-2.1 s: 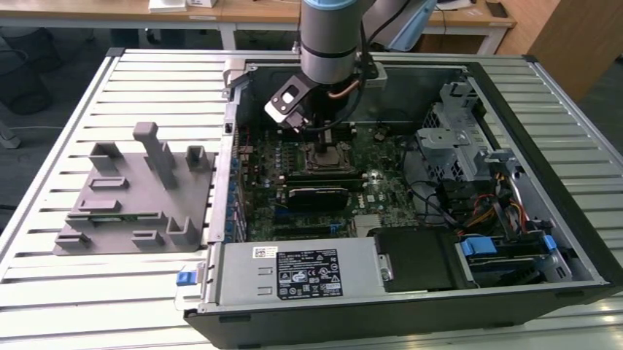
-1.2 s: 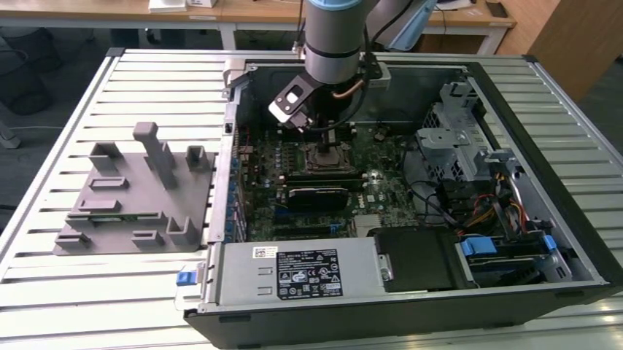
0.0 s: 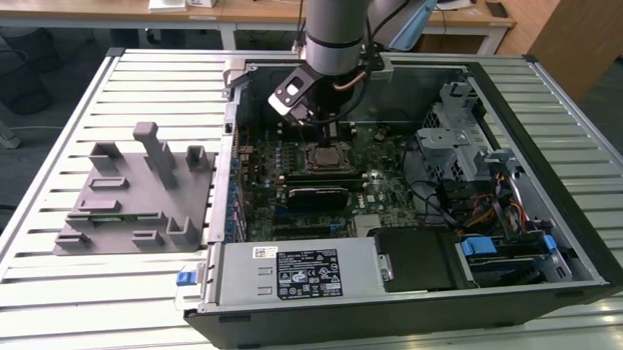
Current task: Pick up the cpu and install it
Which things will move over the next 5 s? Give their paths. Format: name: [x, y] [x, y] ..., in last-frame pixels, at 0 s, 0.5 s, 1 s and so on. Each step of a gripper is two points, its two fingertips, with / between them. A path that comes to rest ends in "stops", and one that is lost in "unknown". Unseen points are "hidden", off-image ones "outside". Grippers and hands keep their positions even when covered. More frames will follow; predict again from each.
gripper: [323, 149]/[323, 148] [324, 144]/[324, 144] [324, 139]/[324, 139] [325, 134]/[325, 134] [326, 128]/[326, 128] stops

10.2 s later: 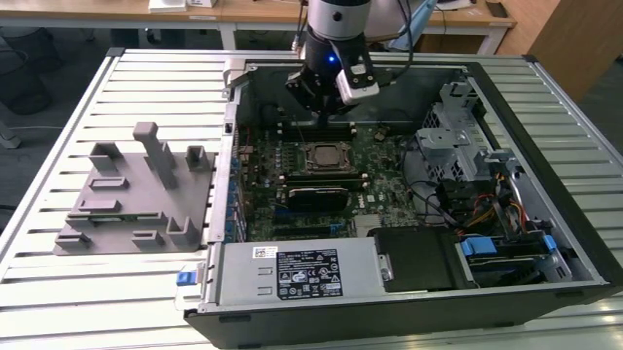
gripper: [322, 130]/[321, 130] [320, 131]/[319, 131] [312, 132]/[312, 132] [308, 132]/[308, 132] [308, 132]/[307, 132] [301, 133]/[300, 133] [296, 132]/[296, 132] [292, 130]/[292, 130] [291, 128]/[290, 128] stops

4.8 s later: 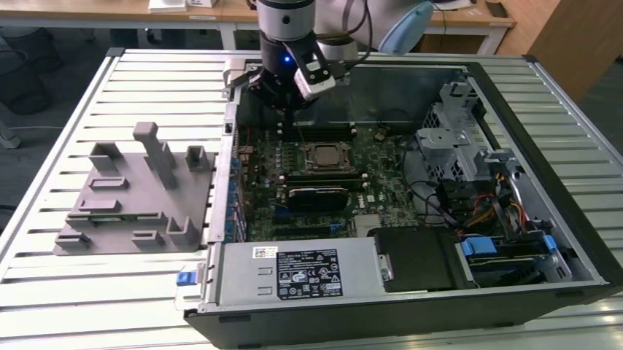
thin metal CPU socket lever: [300, 135] [303, 134] [306, 134] [309, 133] [318, 134] stops
gripper: [289, 126]/[288, 126] [289, 124]/[289, 124] [294, 124]/[293, 124] [303, 124]/[303, 124] [307, 124]/[307, 124] [307, 121]/[307, 121] [308, 123]/[307, 123] [312, 125]/[312, 125] [313, 128]/[313, 128] [316, 129]/[316, 129] [320, 130]/[320, 130]

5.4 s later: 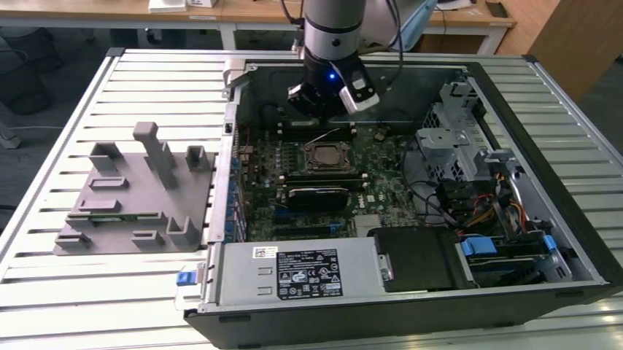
gripper: [321, 131]/[321, 131] [322, 133]/[322, 133] [324, 133]/[324, 133] [325, 133]/[325, 133] [326, 133]/[326, 133] [328, 133]/[328, 133] [330, 134]/[330, 134] [331, 135]/[331, 135] [332, 137]/[331, 137] stops

